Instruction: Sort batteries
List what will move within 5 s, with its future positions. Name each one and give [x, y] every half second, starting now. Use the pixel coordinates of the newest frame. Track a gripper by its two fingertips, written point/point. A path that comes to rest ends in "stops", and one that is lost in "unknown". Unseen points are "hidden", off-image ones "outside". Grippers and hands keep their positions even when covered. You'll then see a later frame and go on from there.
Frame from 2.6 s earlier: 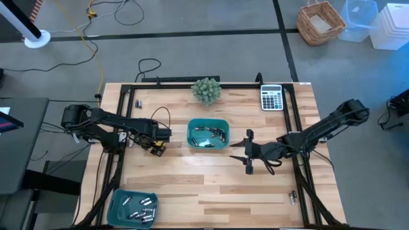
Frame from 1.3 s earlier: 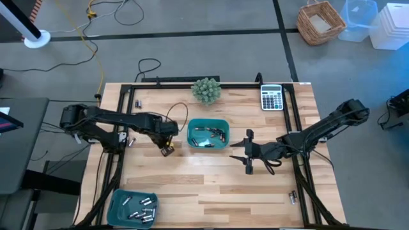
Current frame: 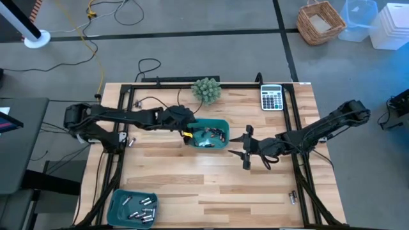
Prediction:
robot's left gripper: [199, 122]/[201, 129] [164, 119]/[169, 124] [157, 116]/[163, 121] [166, 115]/[170, 121] [181, 121]/[184, 129] [188, 127]/[191, 135] stops
robot's right gripper: [228, 150]/[229, 140] [228, 149]/[229, 139] [227, 146]/[229, 137] [248, 160]/[249, 150] [277, 183]/[281, 174] [287, 199]/[292, 191] [288, 200]/[294, 192] [293, 203]/[296, 194] [289, 200]/[288, 188] [293, 205]/[289, 190] [294, 206]/[290, 191]

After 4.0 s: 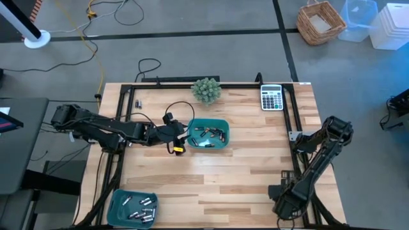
robot's right gripper: [289, 200]/[288, 188] [293, 205]/[289, 190] [294, 206]/[290, 191] [296, 208]/[291, 193] [292, 211]/[288, 196] [290, 210]/[288, 199] [290, 207]/[289, 201] [290, 211]/[290, 202] [292, 213]/[292, 204] [292, 210]/[292, 206] [288, 209]/[288, 207]

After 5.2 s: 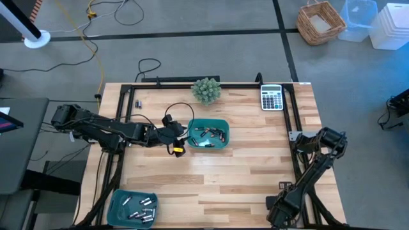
large silver battery: hidden hidden hidden hidden hidden hidden hidden [189, 171] [161, 185] [143, 202] [145, 205]
robot's left gripper: [188, 128]/[191, 136] [188, 128]/[191, 136] [188, 130]/[191, 137] [187, 128]/[191, 136] [184, 128]/[187, 136] [182, 127]/[185, 136] [174, 132]/[177, 141] [167, 139]/[169, 148] [158, 140]/[160, 150] [153, 141]/[156, 151] [153, 141]/[155, 151]
robot's right gripper: [287, 207]/[287, 206] [281, 202]/[280, 201] [271, 193]/[271, 192] [261, 183]/[261, 182] [244, 176]/[244, 175] [232, 173]/[232, 171] [211, 168]/[210, 167] [190, 173]/[190, 171] [158, 187]/[158, 186] [144, 205]/[143, 203] [146, 207]/[146, 205]

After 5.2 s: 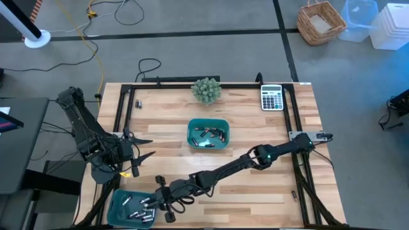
robot's left gripper: [153, 141]/[155, 151] [153, 141]/[155, 151] [153, 140]/[155, 150] [152, 139]/[155, 149] [152, 137]/[155, 147] [158, 133]/[162, 142] [176, 138]/[180, 146] [163, 135]/[167, 142] [157, 137]/[162, 143] [175, 134]/[179, 140] [173, 128]/[178, 135]
robot's right gripper: [146, 208]/[145, 204] [145, 206]/[143, 195] [146, 193]/[143, 183] [144, 183]/[142, 175] [165, 164]/[164, 158] [222, 159]/[222, 153] [256, 156]/[258, 150] [260, 155]/[262, 149] [260, 158]/[262, 152] [282, 180]/[284, 175] [293, 198]/[297, 190]

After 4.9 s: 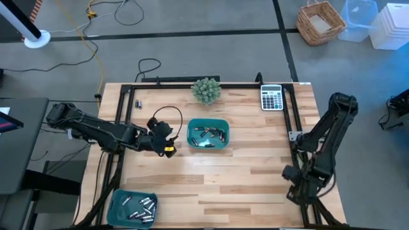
robot's right gripper: [294, 193]/[298, 186] [290, 199]/[295, 190] [292, 198]/[296, 189] [295, 202]/[297, 191] [296, 203]/[300, 192] [299, 201]/[300, 189] [283, 199]/[284, 188] [257, 192]/[260, 183] [291, 202]/[289, 186] [296, 203]/[294, 185] [298, 204]/[296, 186]

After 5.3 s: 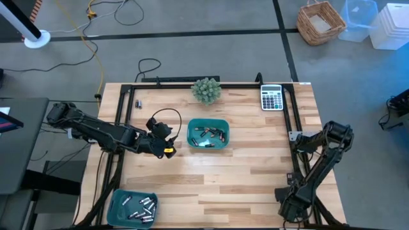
black AA battery: hidden hidden hidden hidden hidden hidden hidden hidden [258, 181] [235, 161] [219, 149]
robot's left gripper: [173, 128]/[178, 135] [173, 128]/[178, 135] [173, 128]/[178, 135] [173, 128]/[178, 135] [173, 128]/[178, 135] [173, 128]/[178, 135] [178, 131]/[182, 138] [187, 137]/[189, 146] [186, 139]/[188, 147] [185, 136]/[187, 145] [174, 127]/[177, 134]
robot's right gripper: [298, 206]/[296, 188] [296, 204]/[295, 190] [294, 205]/[294, 192] [293, 203]/[293, 196] [291, 200]/[291, 198] [289, 198]/[289, 197] [281, 193]/[281, 192] [275, 191]/[275, 190] [258, 183]/[258, 182] [232, 166]/[233, 165] [213, 138]/[213, 137]

